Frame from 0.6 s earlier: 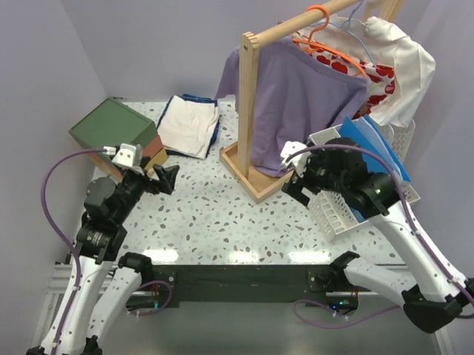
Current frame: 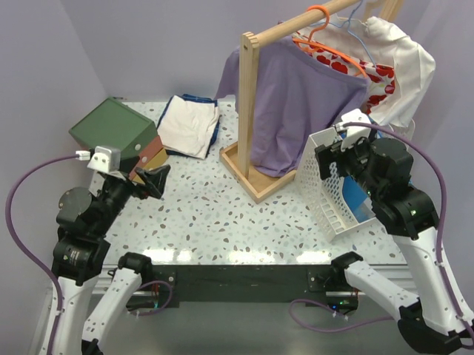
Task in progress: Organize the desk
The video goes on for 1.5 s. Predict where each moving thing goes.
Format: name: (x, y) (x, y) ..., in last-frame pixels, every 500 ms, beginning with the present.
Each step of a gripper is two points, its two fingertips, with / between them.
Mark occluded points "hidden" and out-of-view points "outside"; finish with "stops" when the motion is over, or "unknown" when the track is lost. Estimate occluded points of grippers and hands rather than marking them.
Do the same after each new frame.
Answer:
robot's left gripper: (140, 156)/(168, 164) (117, 148)/(150, 157) (107, 149)/(141, 158) (107, 149)/(141, 158)
robot's right gripper: (317, 153)/(348, 138) (327, 144)/(362, 133) (337, 133)/(376, 126) (338, 130)/(377, 123)

